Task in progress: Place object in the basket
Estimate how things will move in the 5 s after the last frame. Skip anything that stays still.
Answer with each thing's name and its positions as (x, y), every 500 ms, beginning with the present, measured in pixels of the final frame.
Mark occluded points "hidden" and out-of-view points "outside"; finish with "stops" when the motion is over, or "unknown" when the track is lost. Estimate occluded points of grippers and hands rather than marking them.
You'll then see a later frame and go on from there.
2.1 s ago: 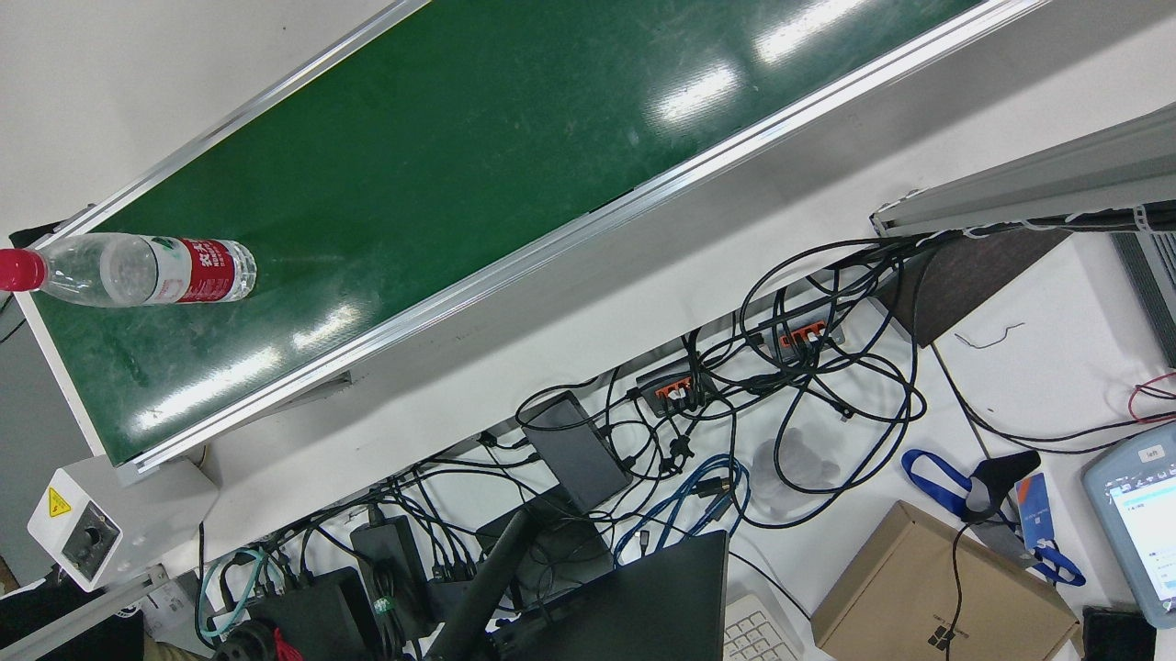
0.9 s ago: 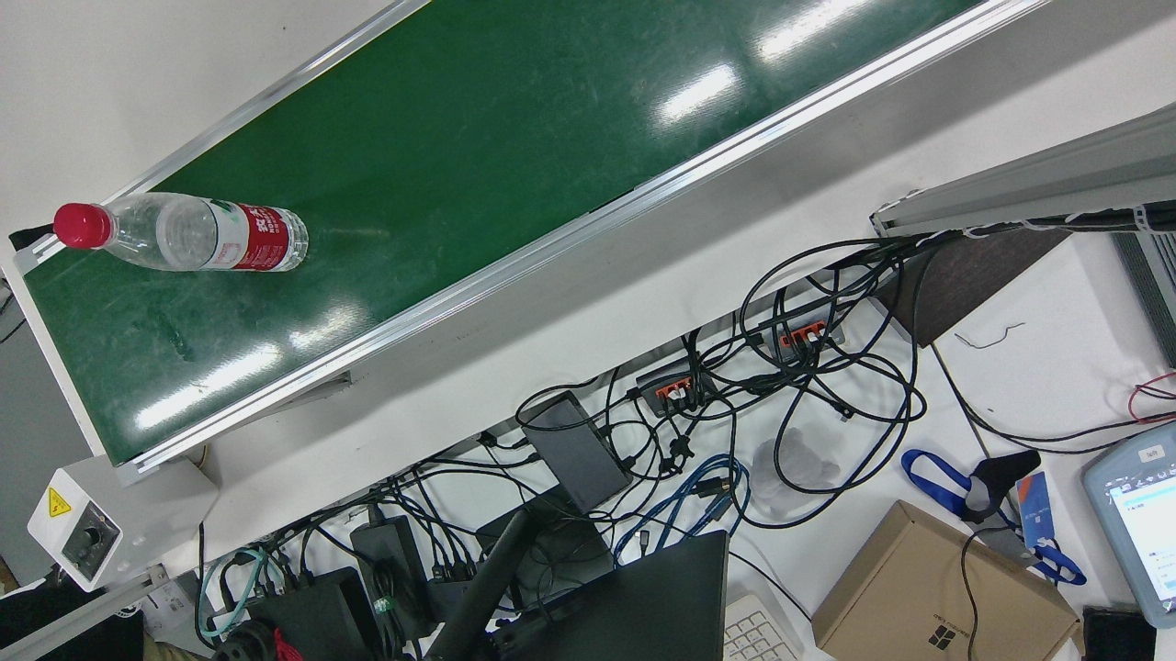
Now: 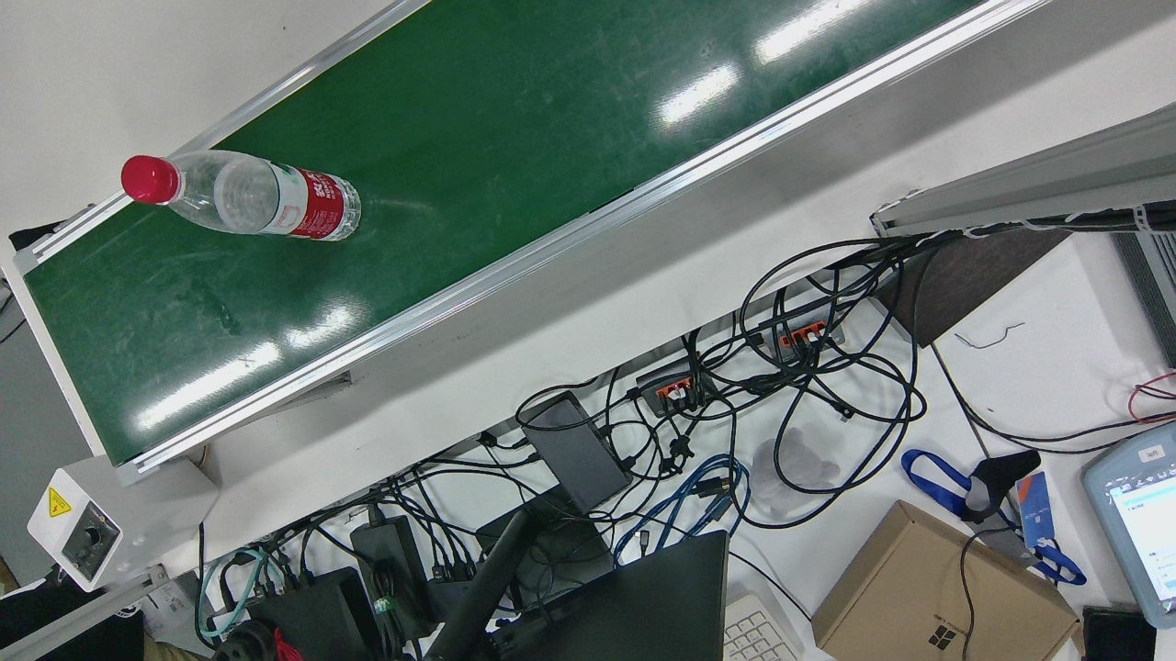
clear water bottle with red cap: (246, 196) (276, 177) (305, 158) (337, 137) (372, 115) (407, 92) (442, 71) (477, 52) (513, 32) (552, 14) (581, 0)

